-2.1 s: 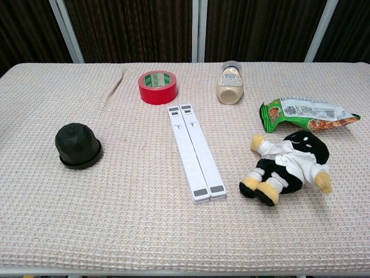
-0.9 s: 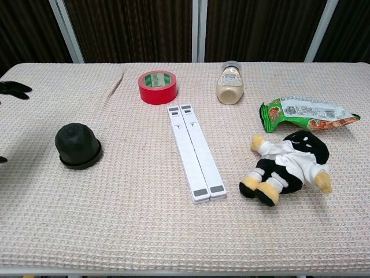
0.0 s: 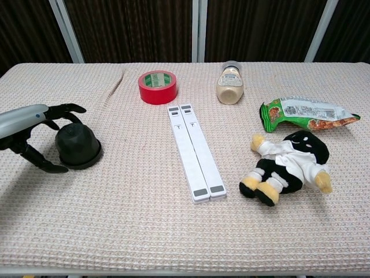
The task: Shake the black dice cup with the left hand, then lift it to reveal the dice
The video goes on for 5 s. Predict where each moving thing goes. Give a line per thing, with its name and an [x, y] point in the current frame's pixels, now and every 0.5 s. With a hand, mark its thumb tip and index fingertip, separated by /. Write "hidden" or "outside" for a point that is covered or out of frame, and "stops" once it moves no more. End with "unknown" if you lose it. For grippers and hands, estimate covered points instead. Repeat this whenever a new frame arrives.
black dice cup cover: [77, 144] [77, 144] [77, 144] [77, 142] [76, 137] [63, 90] [63, 30] [73, 73] hidden [80, 63] [81, 42]
black dice cup base: [81, 153] [81, 153] [81, 153] [81, 152] [81, 146] [70, 103] [70, 40] [70, 52] [68, 35] [85, 76] [85, 56]
left robot hand: [68, 170]/[86, 111] [73, 172]/[90, 115] [77, 173]/[93, 121] [81, 168]/[96, 124] [80, 162]/[94, 126] [69, 119]/[83, 82] [68, 56]/[86, 25] [77, 103]/[92, 64] outside [83, 93]/[100, 54] [84, 72]/[99, 36]

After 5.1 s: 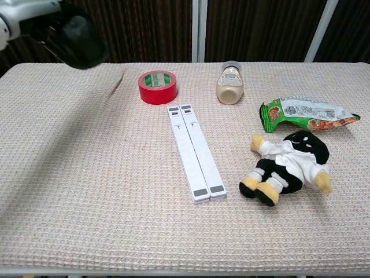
black dice cup cover: [81, 38] [95, 60] [106, 74] [93, 67] [94, 72] [67, 101] [75, 131] [78, 136] [78, 134] [74, 116] [58, 107]
black dice cup base: [85, 52] [99, 72] [109, 87] [97, 80] [99, 86] [71, 113] [78, 141] [81, 145] stops
left robot hand: [84, 68]/[99, 32] [97, 89]/[112, 50] [107, 104]/[125, 62] [93, 97]/[114, 55] [95, 105]/[115, 59] [70, 128]/[84, 89] [75, 149]/[91, 103] [74, 149]/[93, 97] [67, 140]/[92, 94] [61, 119]/[85, 79] [45, 108]/[65, 75]

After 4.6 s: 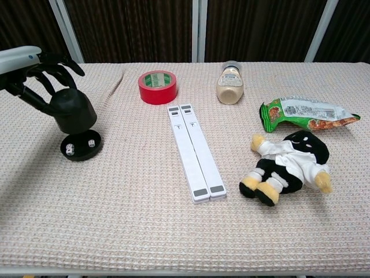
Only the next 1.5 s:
black dice cup cover: [73, 111] [54, 107] [62, 115] [62, 115]
left robot hand: [60, 114]/[84, 75] [42, 107]/[61, 75] [50, 96]/[53, 56] outside

